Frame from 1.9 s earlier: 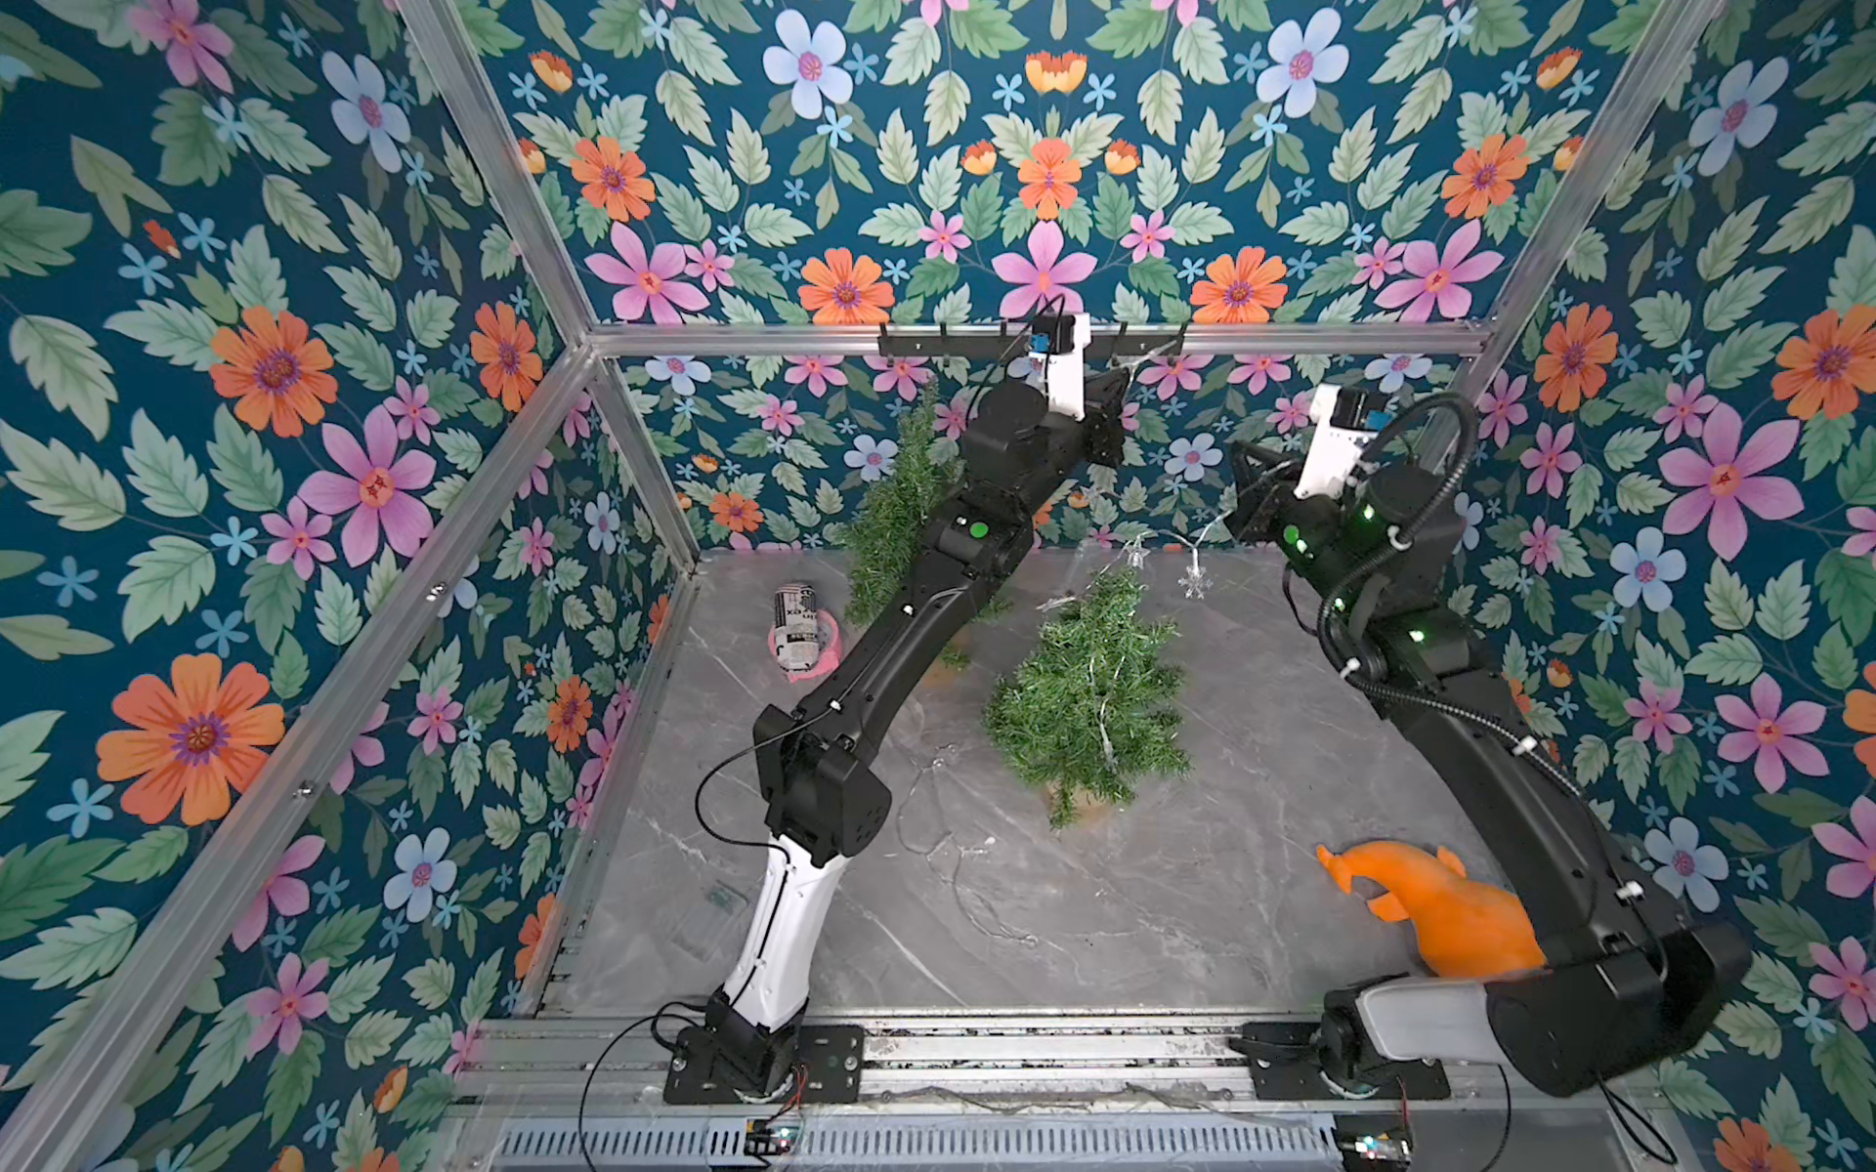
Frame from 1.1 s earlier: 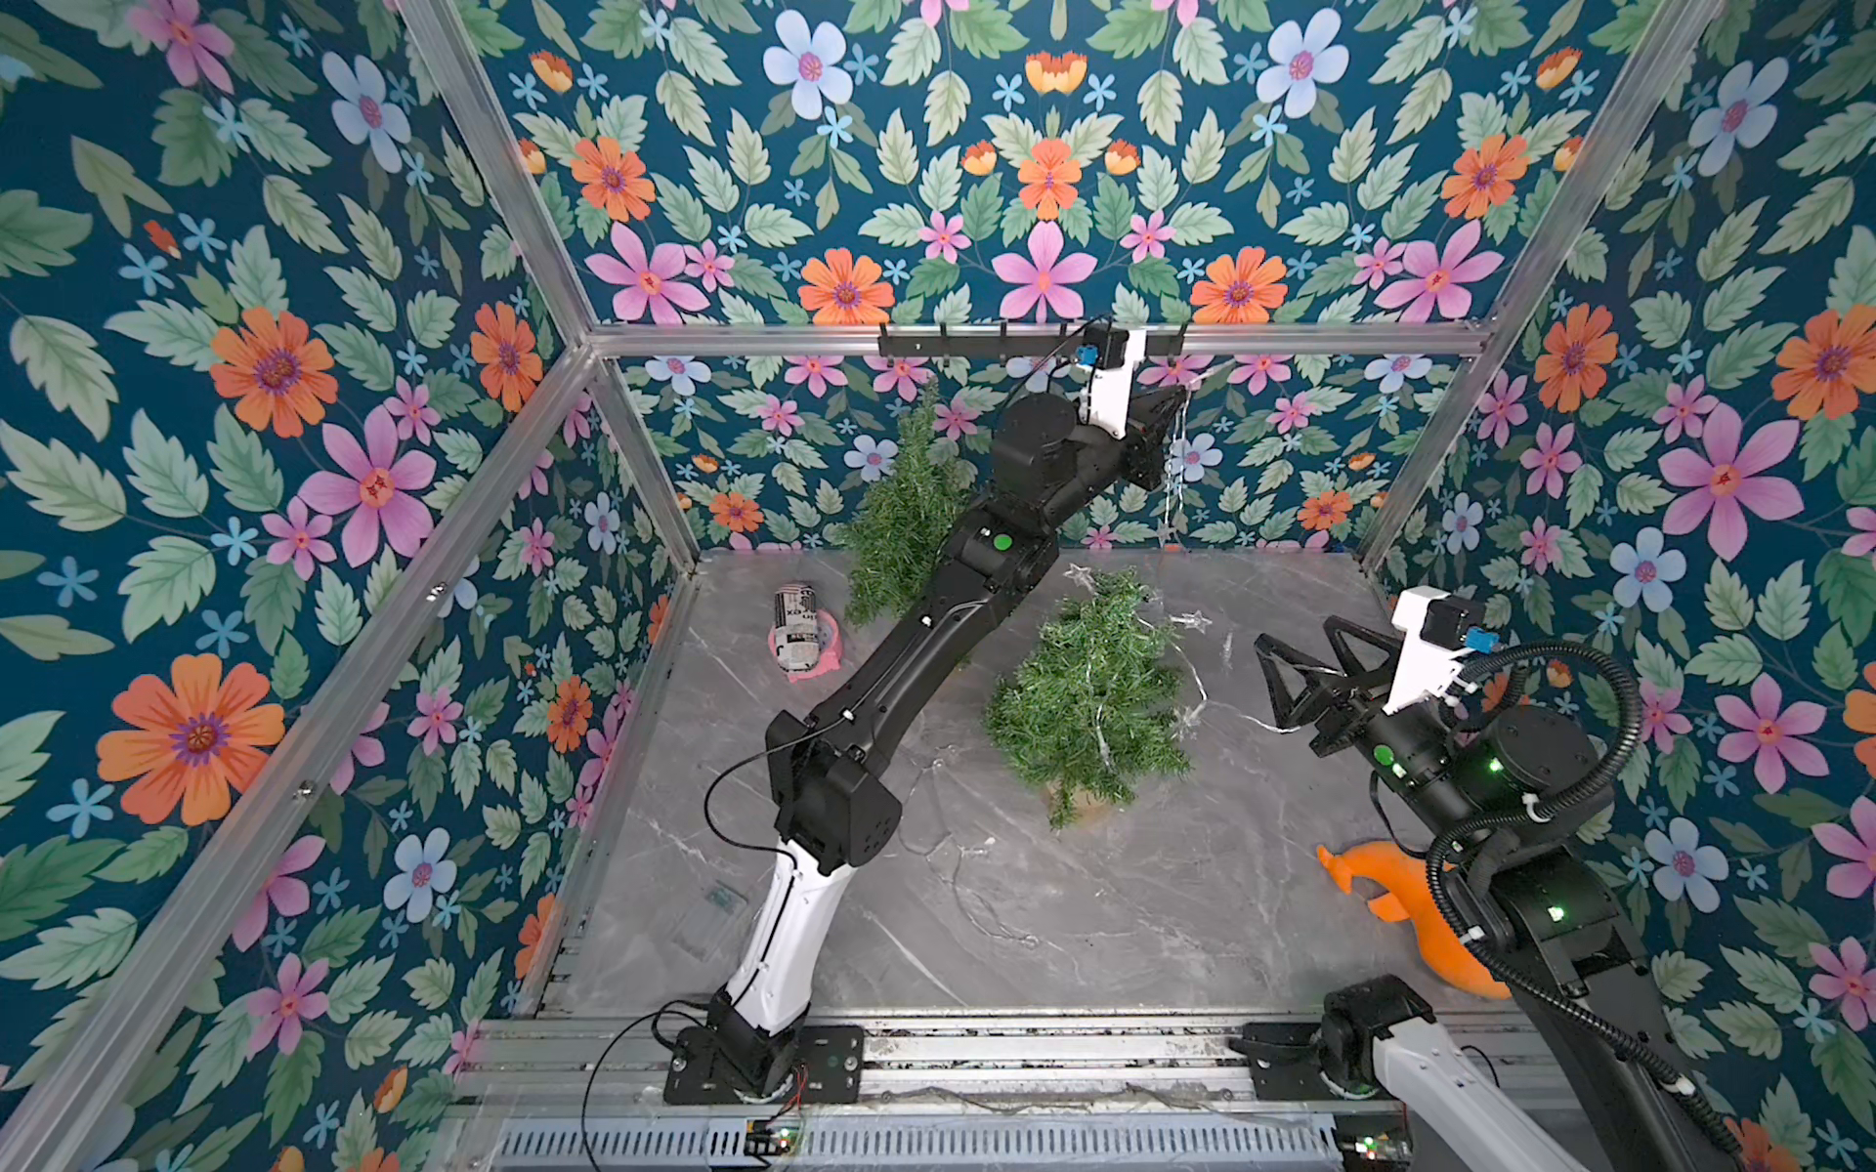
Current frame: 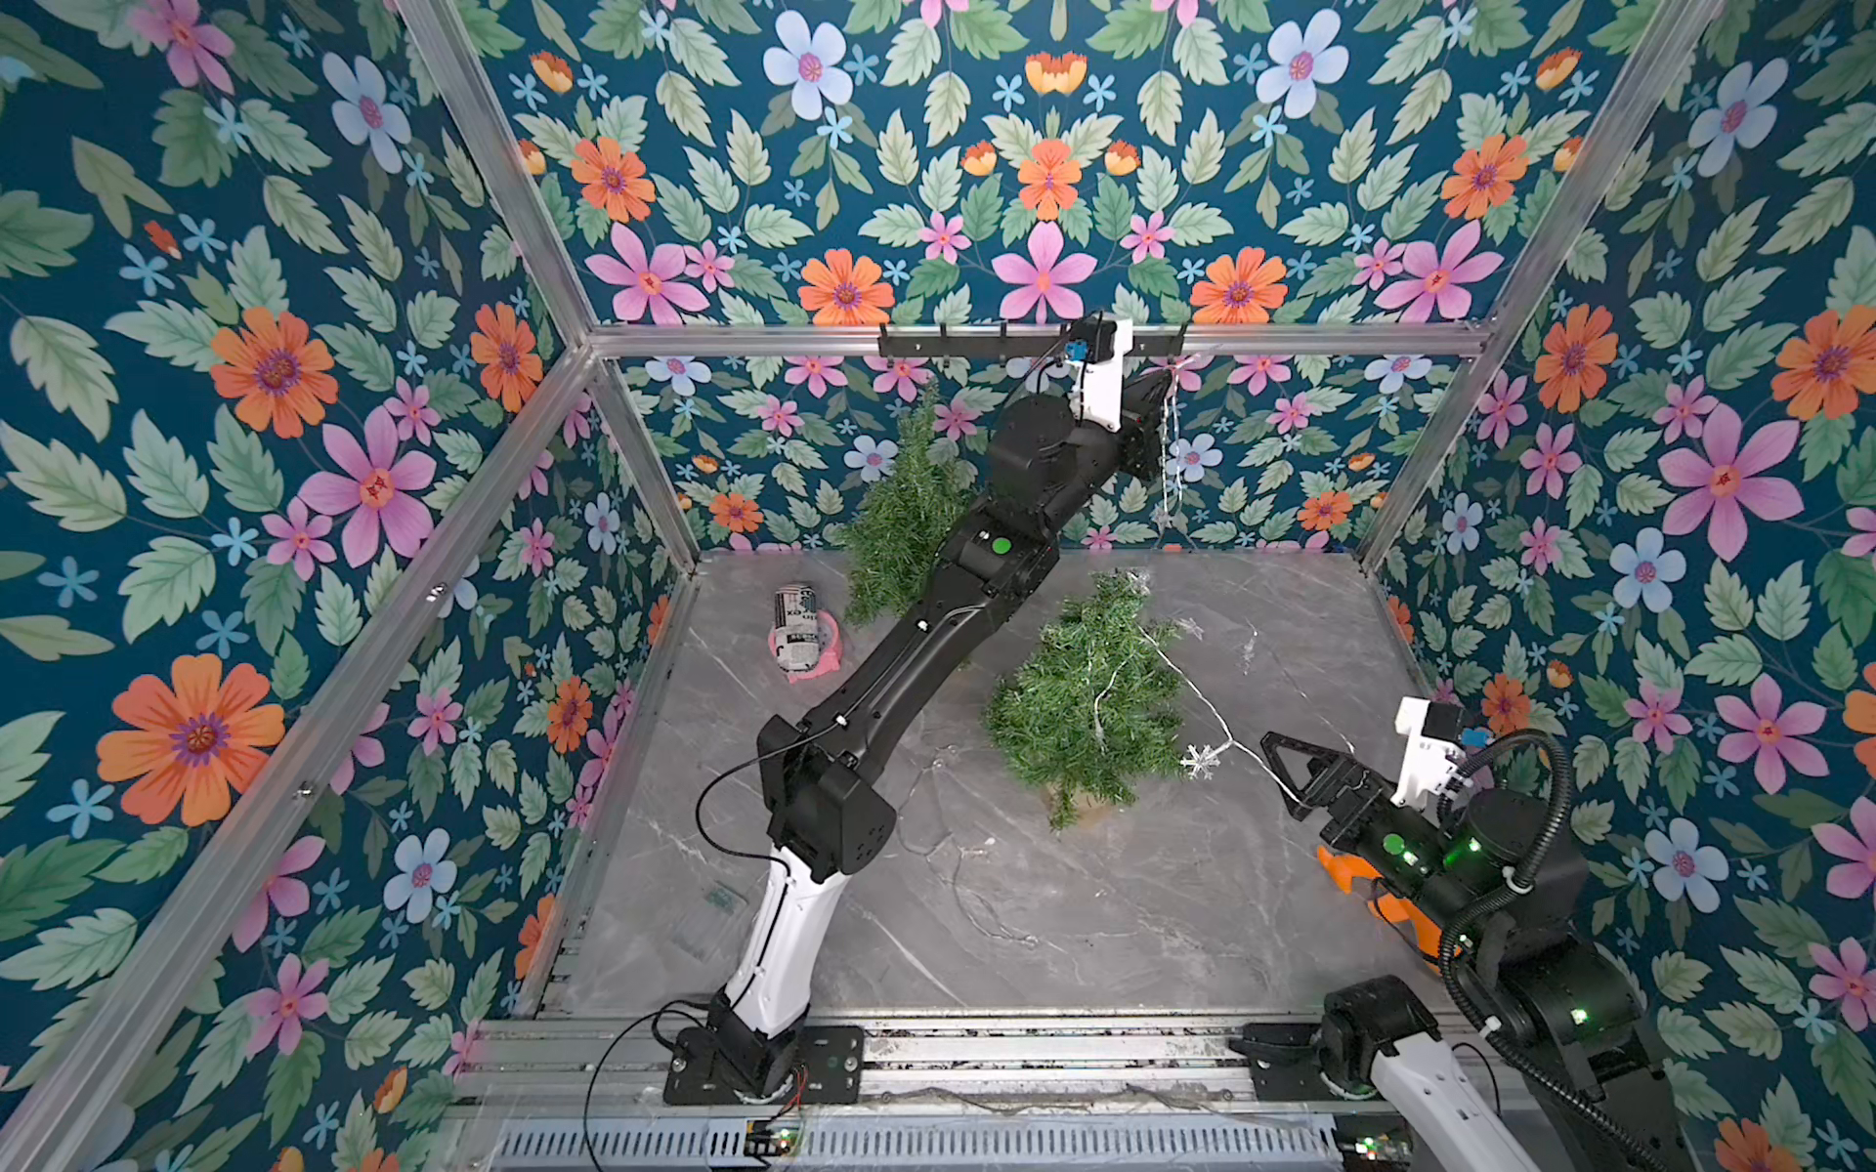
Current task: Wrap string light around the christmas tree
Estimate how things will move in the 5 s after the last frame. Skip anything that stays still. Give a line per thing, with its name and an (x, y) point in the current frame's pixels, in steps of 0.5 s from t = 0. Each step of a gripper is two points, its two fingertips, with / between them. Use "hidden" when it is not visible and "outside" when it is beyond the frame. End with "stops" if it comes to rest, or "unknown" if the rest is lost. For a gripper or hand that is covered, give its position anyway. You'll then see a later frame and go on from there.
string light with clear battery box: (1161, 650) (1177, 632) (1168, 640) (1168, 628) (1159, 617) (1166, 614) (1162, 625) (1128, 619) (1139, 588) (1131, 607) (1140, 605)
robot's left gripper: (1164, 369)/(1166, 369) (1248, 346)/(1250, 347) (1197, 364)/(1198, 365) (1230, 381)/(1232, 382) (1234, 382)/(1236, 382) (1216, 384)/(1218, 385) (1178, 364)/(1180, 364) (1144, 365)/(1146, 365) (1188, 358)/(1190, 358) (1211, 368)/(1212, 369) (1224, 375)/(1225, 376)
robot's right gripper: (1263, 738)/(1305, 760) (1230, 753)/(1264, 744) (1299, 728)/(1340, 733) (1231, 643)/(1275, 670) (1227, 571)/(1273, 595) (1292, 628)/(1321, 643) (1335, 671)/(1348, 684) (1358, 731)/(1371, 733) (1317, 699)/(1388, 692) (1324, 545)/(1397, 538) (1290, 495)/(1320, 477)

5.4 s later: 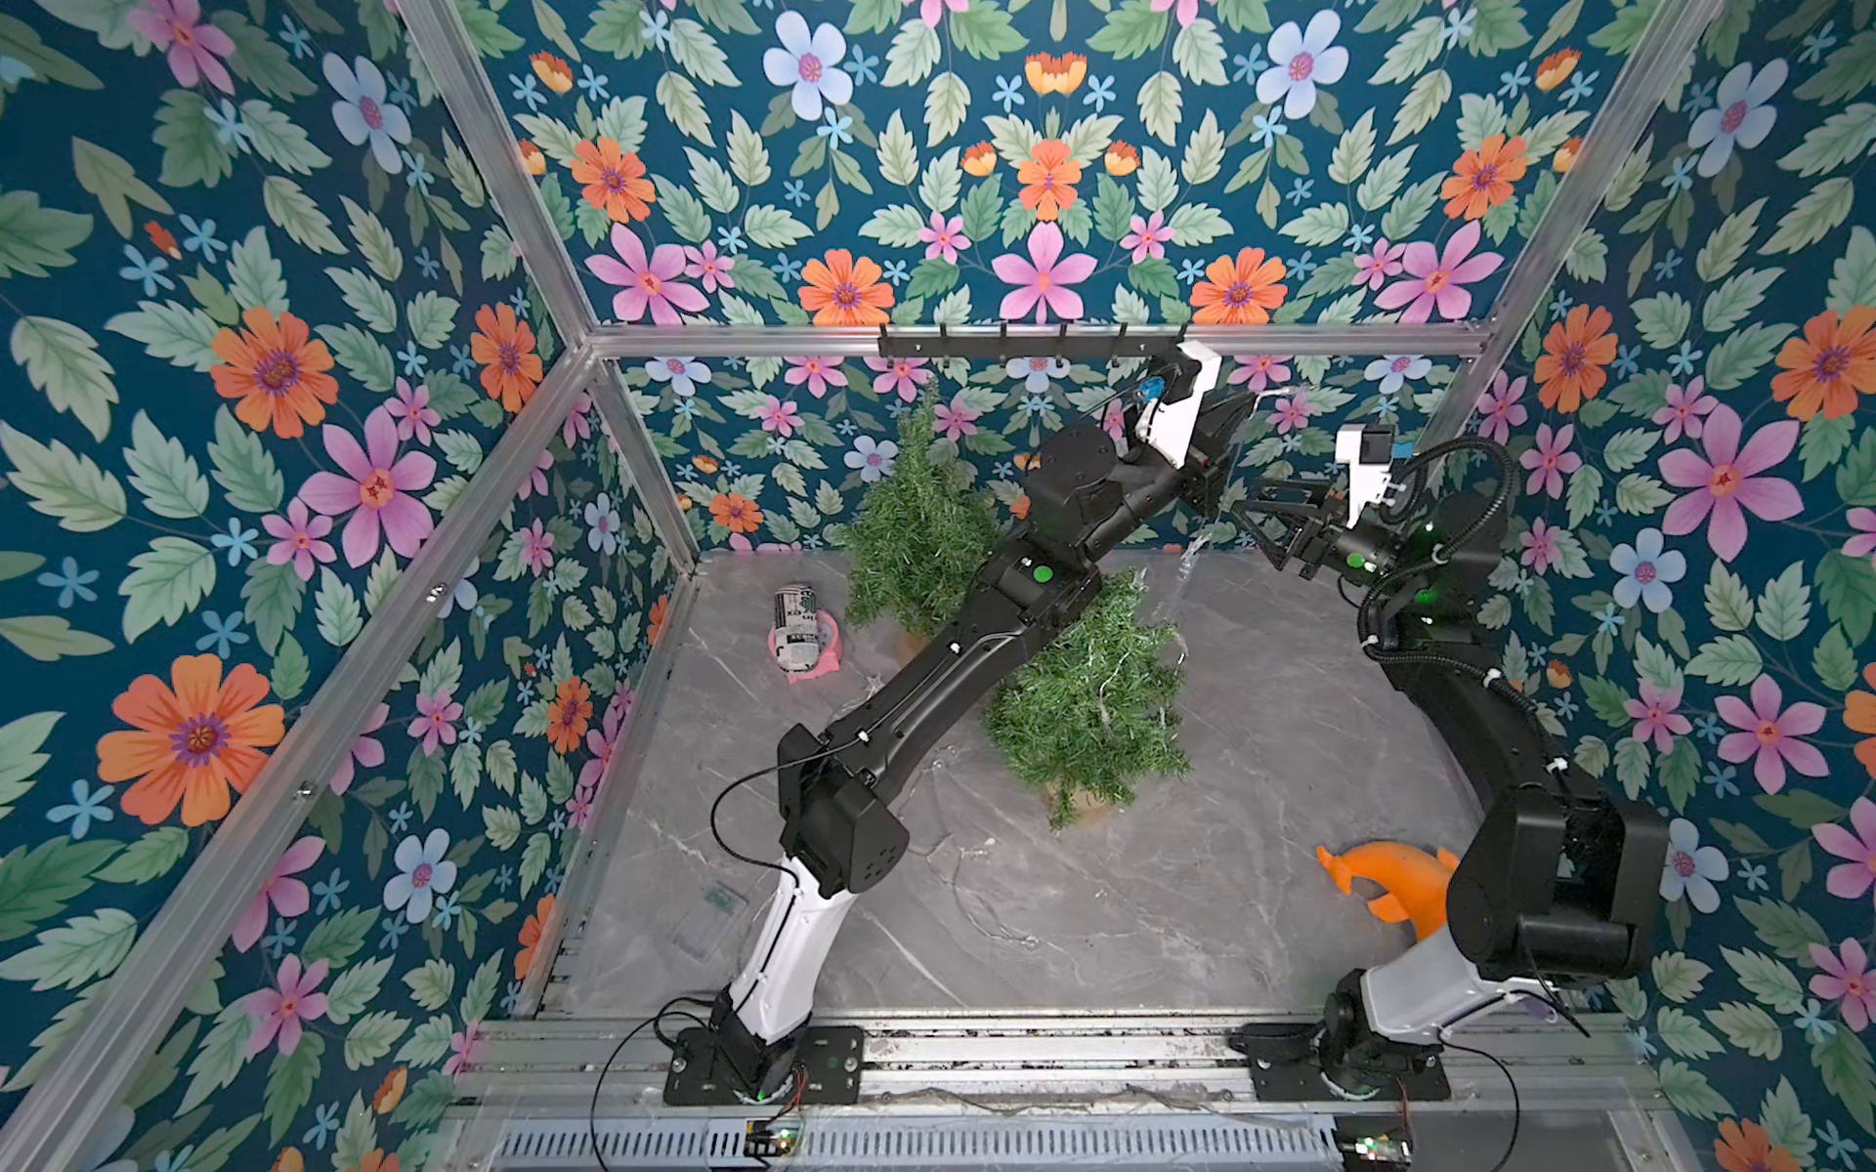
string light with clear battery box: (1146, 604) (1158, 599) (1158, 595) (1230, 610) (1319, 630) (1298, 688) (1283, 677) (1158, 647) (1047, 665) (985, 669) (981, 647)
robot's left gripper: (1245, 389)/(1247, 390) (1250, 390)/(1252, 391) (1252, 392)/(1254, 393) (1245, 400)/(1246, 401) (1302, 471)/(1303, 473) (1220, 556)/(1221, 558) (1106, 611)/(1107, 613) (1023, 611)/(1025, 612) (954, 594)/(956, 594) (905, 590)/(907, 591) (868, 587)/(870, 587)
robot's right gripper: (1239, 502)/(1257, 481) (1218, 505)/(1235, 483) (1215, 487)/(1215, 486) (1373, 463)/(1375, 463) (1483, 522)/(1486, 522) (1433, 586)/(1435, 584) (1406, 566)/(1408, 563) (1250, 499)/(1251, 495) (1058, 566)/(1059, 561) (913, 554)/(914, 549) (867, 485)/(868, 482)

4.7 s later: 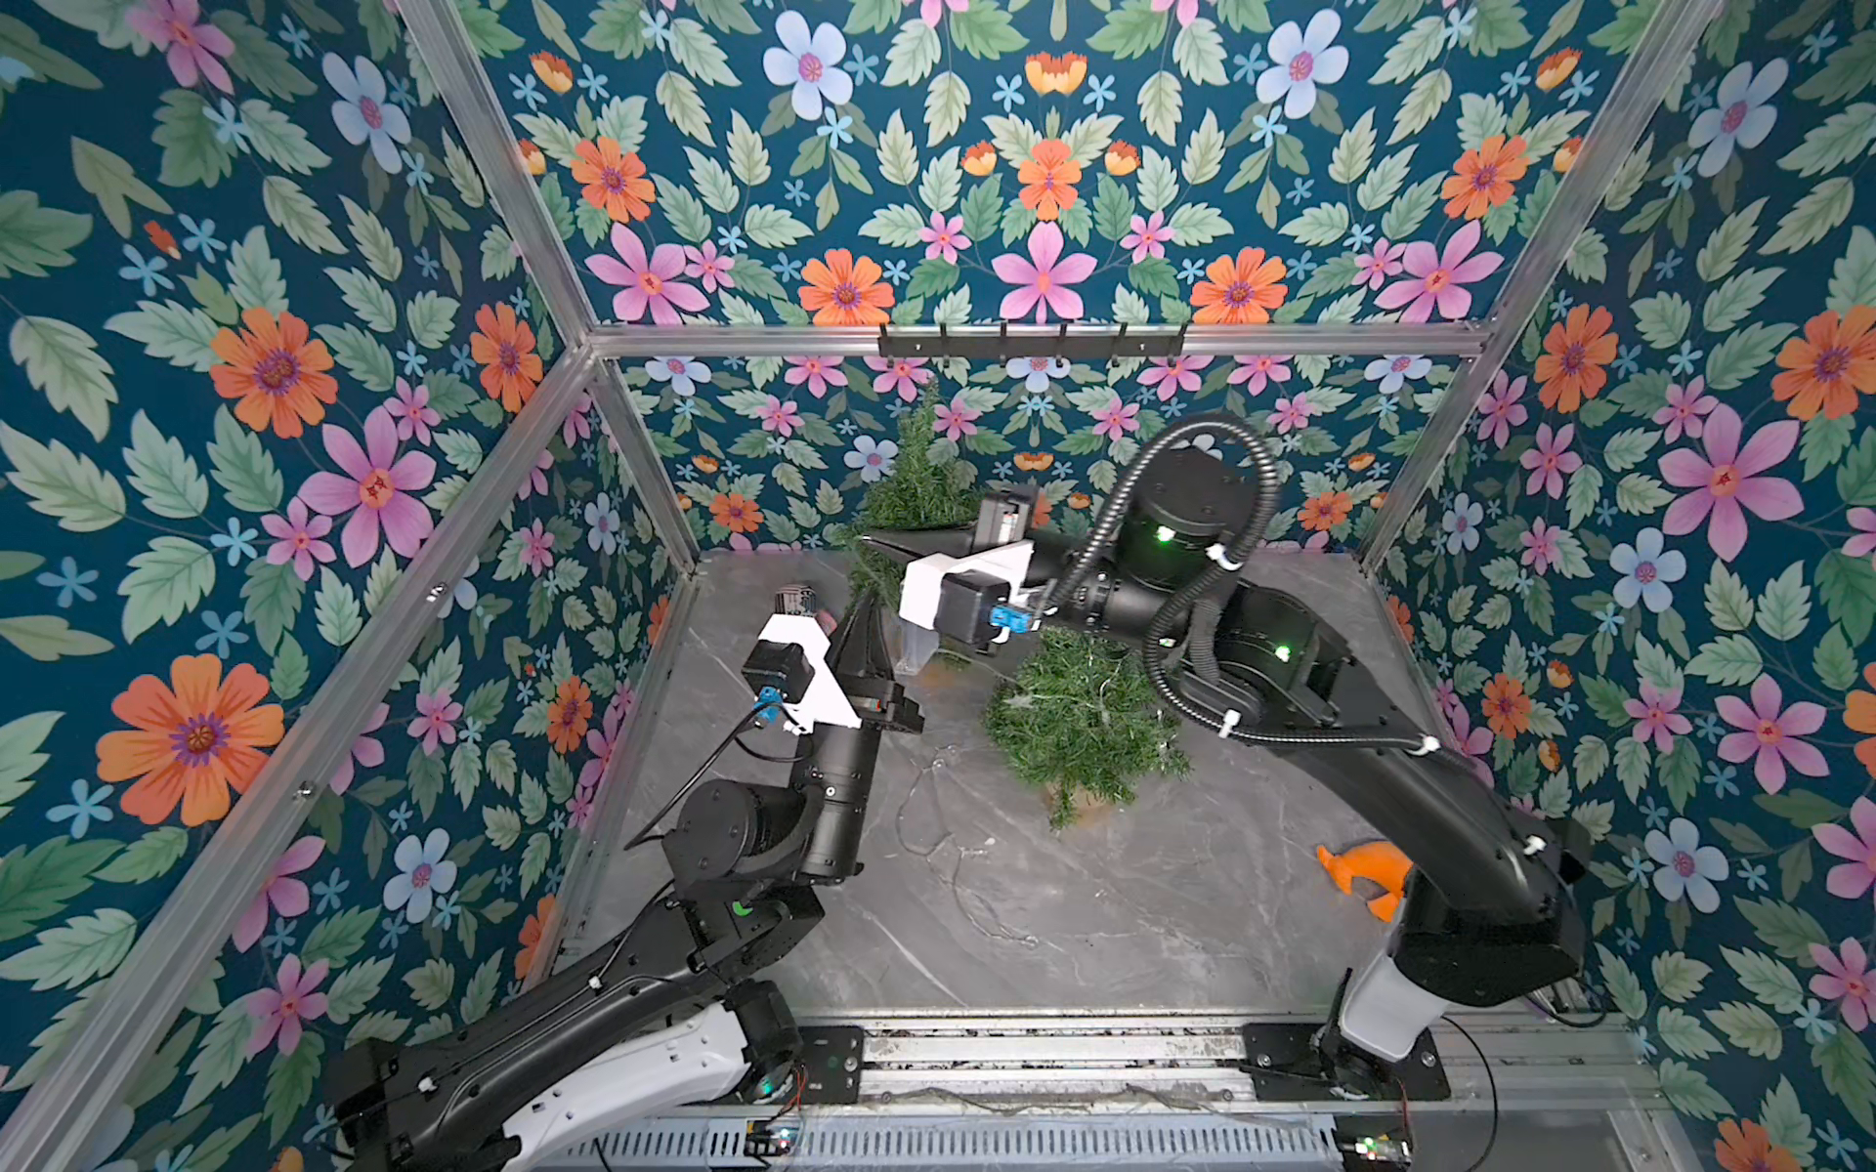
string light with clear battery box: (967, 662) (990, 637) (1013, 612) (1017, 611) (1018, 613) (1024, 603) (1041, 609) (1056, 648) (1063, 662) (1074, 659) (1081, 659)
robot's left gripper: (875, 590)/(877, 590) (866, 565)/(874, 565) (872, 485)/(915, 487) (902, 469)/(951, 479) (916, 461)/(957, 467) (950, 461)/(951, 462) (999, 464)/(1001, 465) (1036, 467)/(1038, 468) (1029, 476)/(1031, 477) (1048, 487)/(1080, 491) (1013, 498)/(1076, 508)
robot's right gripper: (868, 534)/(869, 529) (903, 448)/(904, 445) (955, 429)/(956, 426) (956, 439)/(957, 436) (954, 449)/(955, 446) (962, 434)/(964, 431) (1005, 405)/(1008, 399) (1042, 372)/(1046, 367) (1092, 406)/(1094, 403) (1137, 472)/(1139, 470) (1187, 531)/(1190, 529)

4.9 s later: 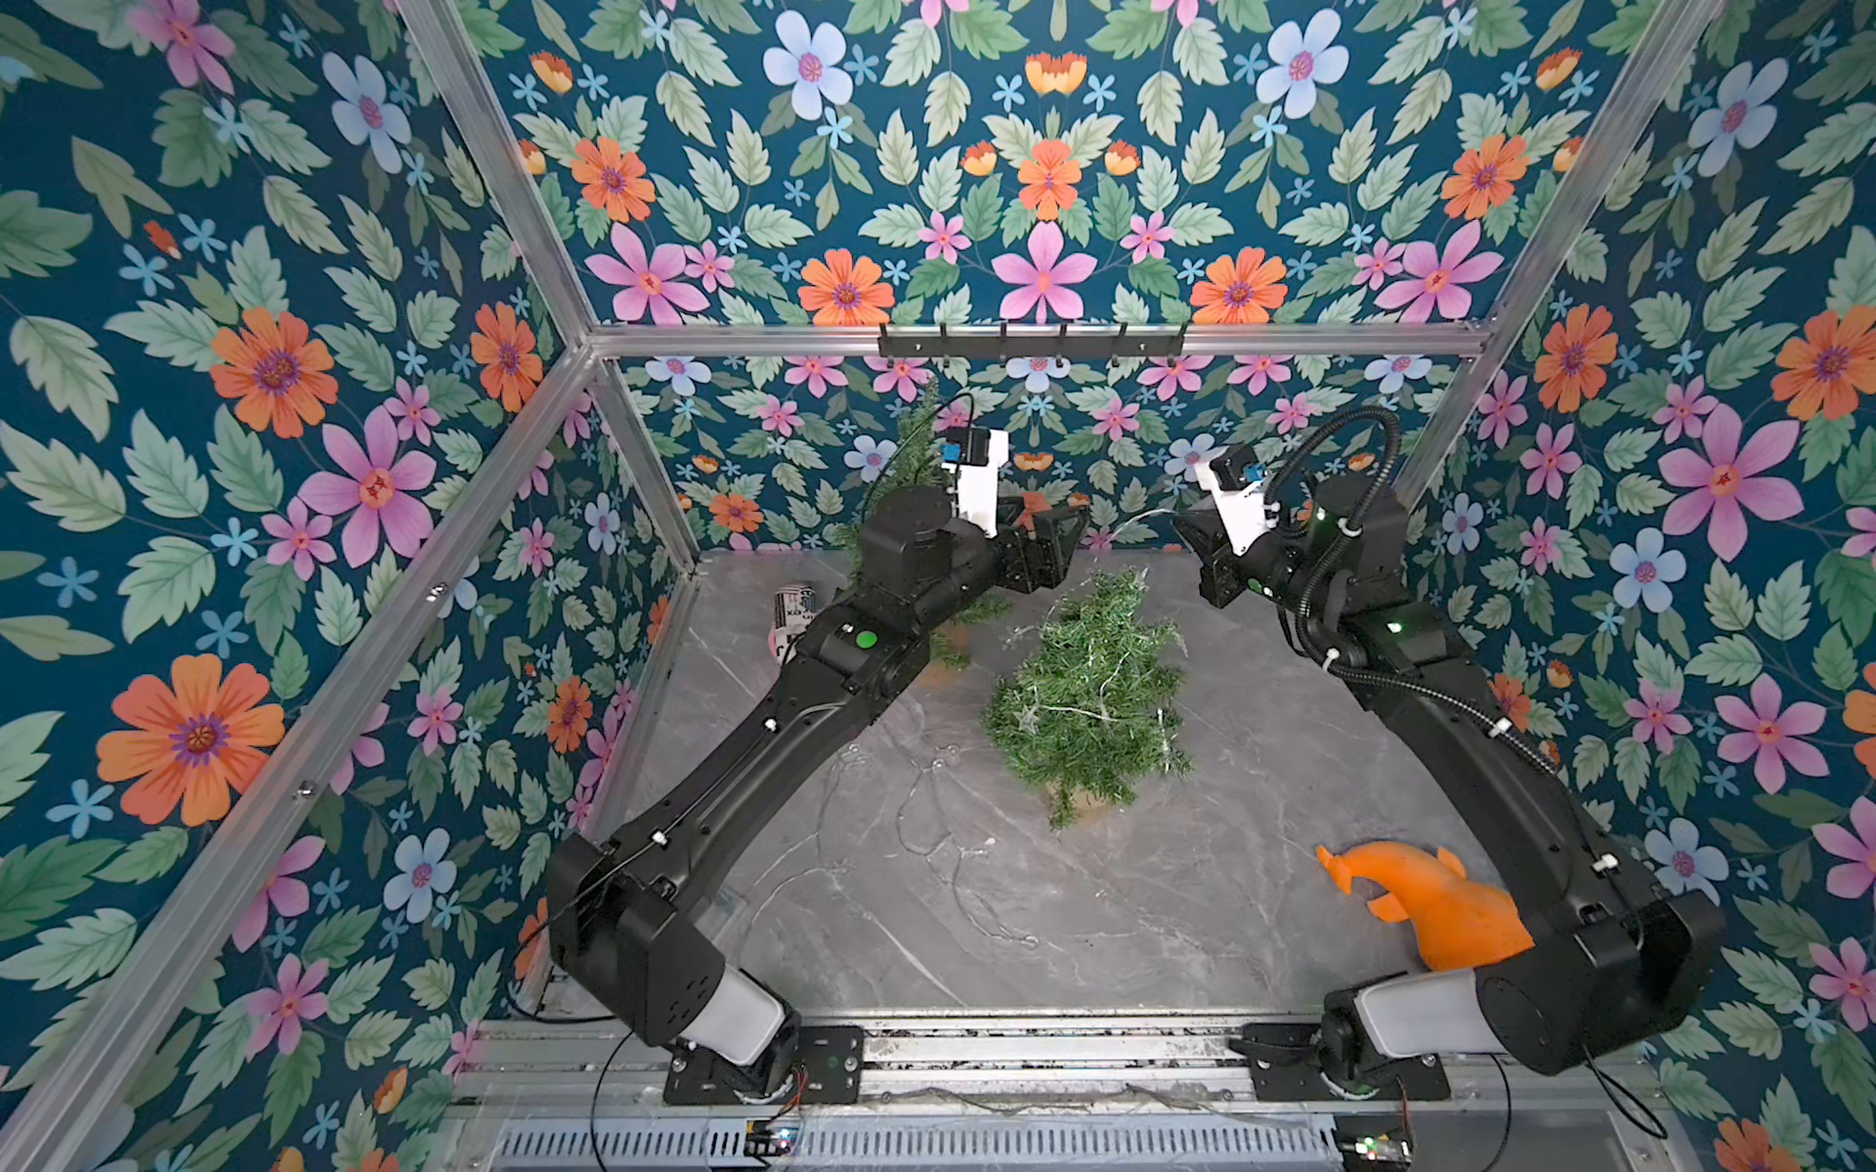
string light with clear battery box: (1079, 656) (1089, 669) (1093, 688) (1093, 703) (1096, 708) (1100, 710) stops
robot's left gripper: (1024, 499)/(1085, 510) (968, 509)/(1036, 517) (949, 560)/(1014, 568) (954, 590)/(1015, 602) (974, 612)/(1029, 626) (988, 629)/(1040, 644) (998, 643)/(1049, 657) (971, 634)/(1026, 649) (883, 675)/(944, 685) (842, 712)/(902, 714) (843, 717)/(902, 717)
robot's right gripper: (1177, 519)/(1180, 517) (1220, 605)/(1222, 603) (1208, 706)/(1210, 705) (1182, 737)/(1184, 737) (1159, 754)/(1161, 754) (1137, 770)/(1139, 770) (1129, 780)/(1141, 779) (1135, 789)/(1178, 774) (1185, 749)/(1227, 706) (1134, 615)/(1180, 553) (1093, 577)/(1144, 523)

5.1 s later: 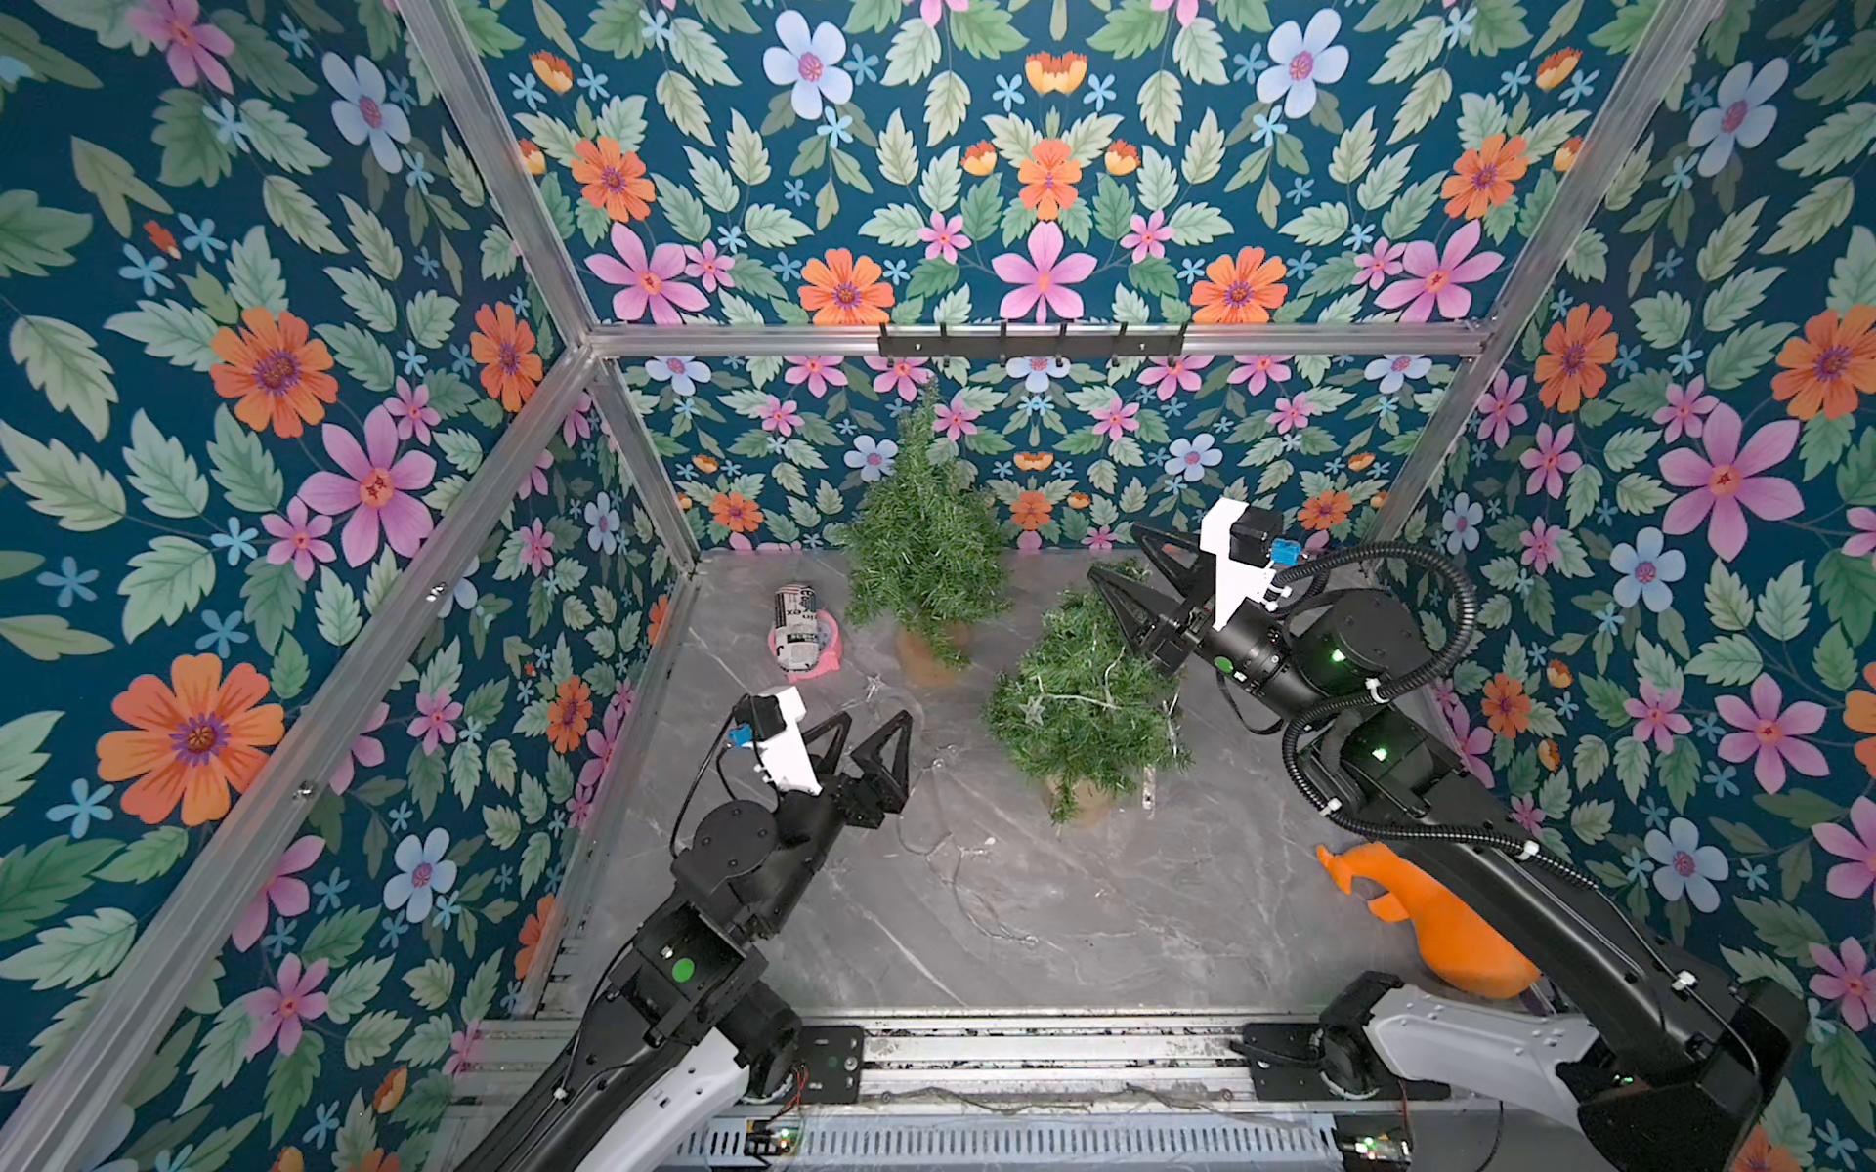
string light with clear battery box: (1105, 721) (1083, 699) (1088, 697) (1093, 697) (1093, 697) (1108, 689) (1145, 667) (1181, 645) (1278, 607) (1278, 604) (1260, 605)
small christmas tree: (1082, 703) (1066, 684) (1078, 680) (1086, 676) (1088, 674) (1103, 667) (1140, 650) (1178, 633) (1272, 595) stops
robot's left gripper: (852, 716)/(910, 717) (873, 715)/(927, 717) (902, 702)/(956, 704) (904, 697)/(957, 699) (892, 698)/(947, 701) (889, 697)/(944, 699) (888, 696)/(942, 698) (889, 684)/(947, 685) (889, 669)/(948, 665) stops
robot's right gripper: (1095, 568)/(1134, 529) (1109, 568)/(1112, 565) (1112, 573)/(1129, 558) (1116, 580)/(1145, 556) (1153, 631)/(1209, 593) (1100, 543)/(1167, 525) (1121, 517)/(1126, 516) (1237, 426)/(1240, 425) (1345, 407)/(1348, 407) (1347, 421)/(1349, 422) (1330, 419)/(1392, 426)

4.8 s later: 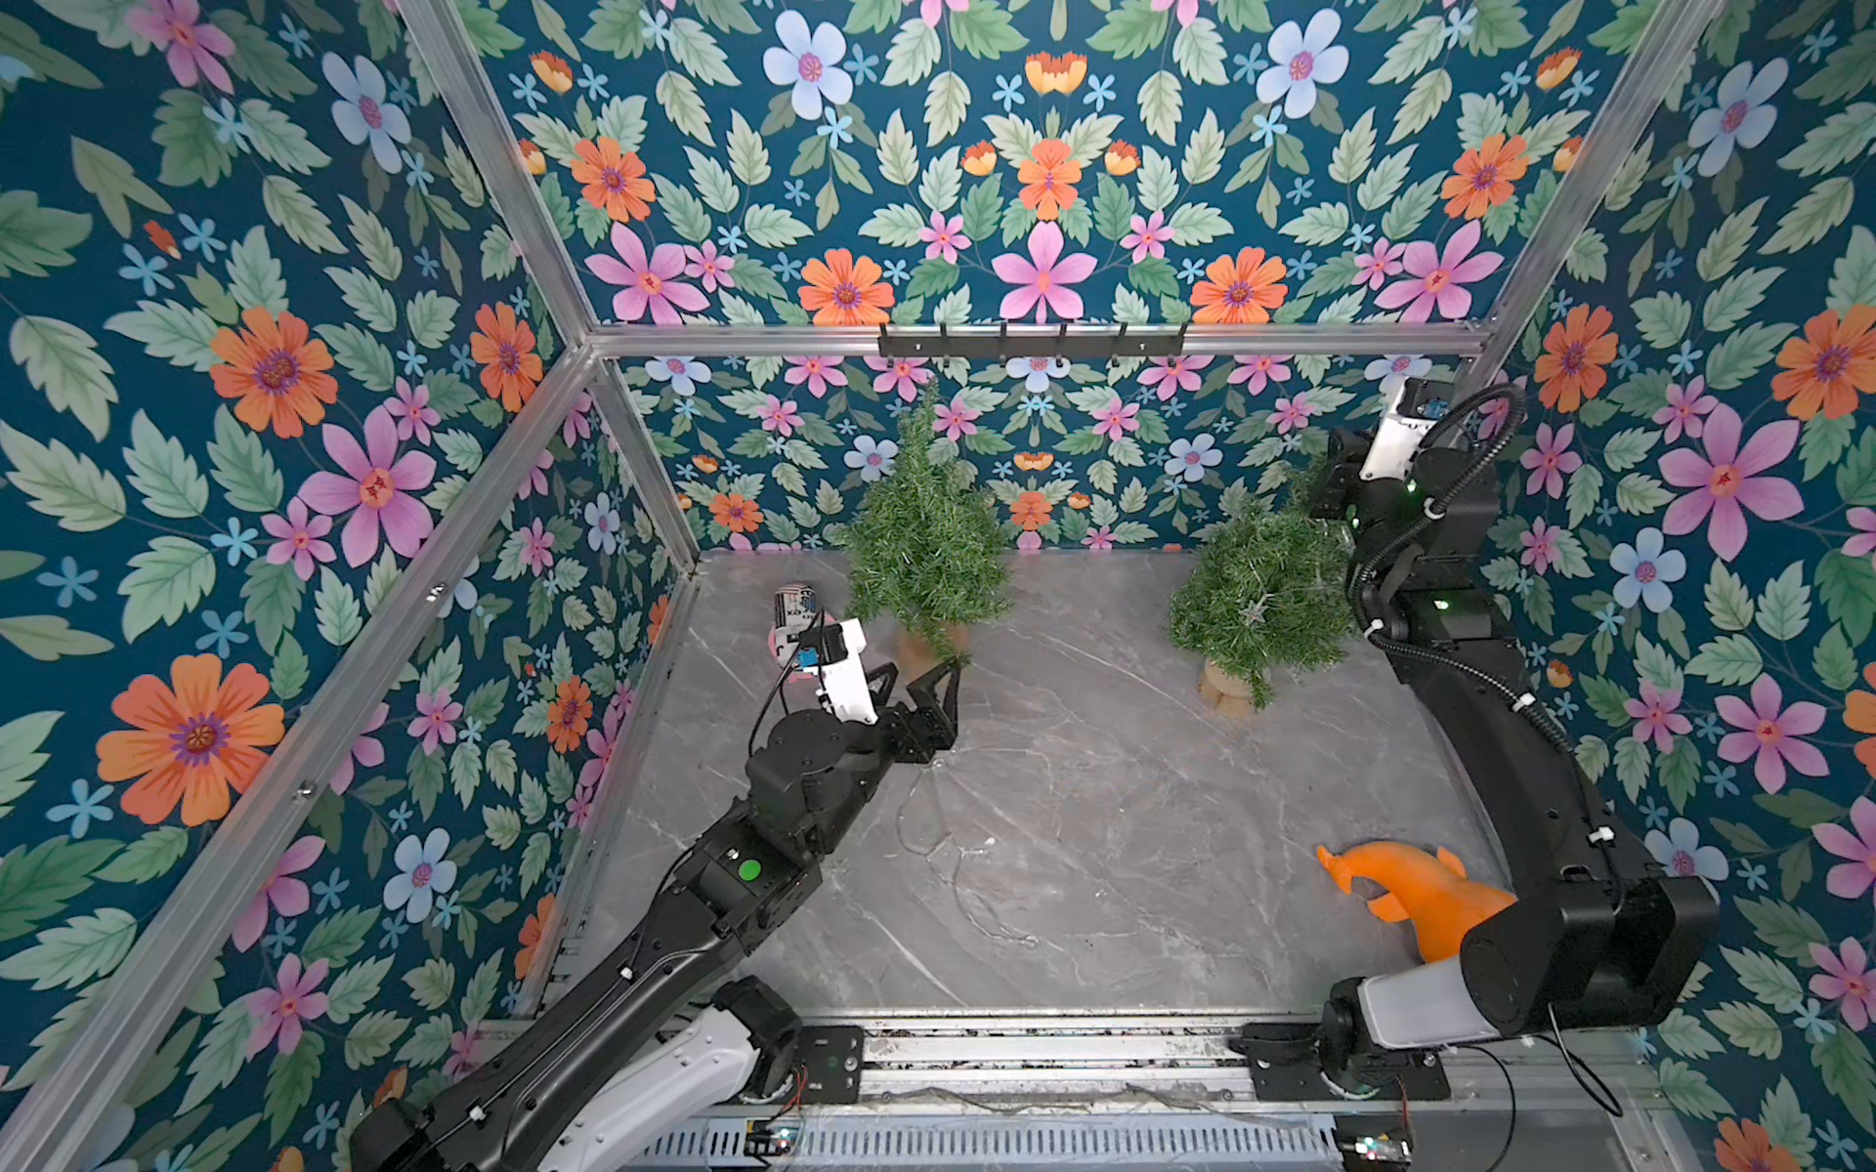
small christmas tree: (923, 551) (923, 551) (923, 551) (923, 551) (922, 551) (920, 551) (915, 545) (938, 551) (999, 626) (1058, 716) (1079, 745)
robot's left gripper: (896, 666)/(956, 663) (877, 676)/(938, 672) (842, 709)/(904, 697) (825, 732)/(889, 716) (833, 736)/(905, 733) (835, 729)/(910, 732) (833, 728)/(908, 731) (835, 726)/(908, 727) (857, 725)/(922, 722) (871, 739)/(927, 727) (860, 754)/(915, 739)
robot's right gripper: (1340, 430)/(1361, 432) (1354, 401)/(1445, 410) (1340, 482)/(1412, 465) (1005, 548)/(1050, 505) (923, 510)/(969, 487) (901, 489)/(951, 470) (917, 487)/(937, 478) (946, 484)/(949, 483) (1019, 529)/(1022, 527) (1085, 658)/(1087, 656) (1101, 708)/(1134, 675)

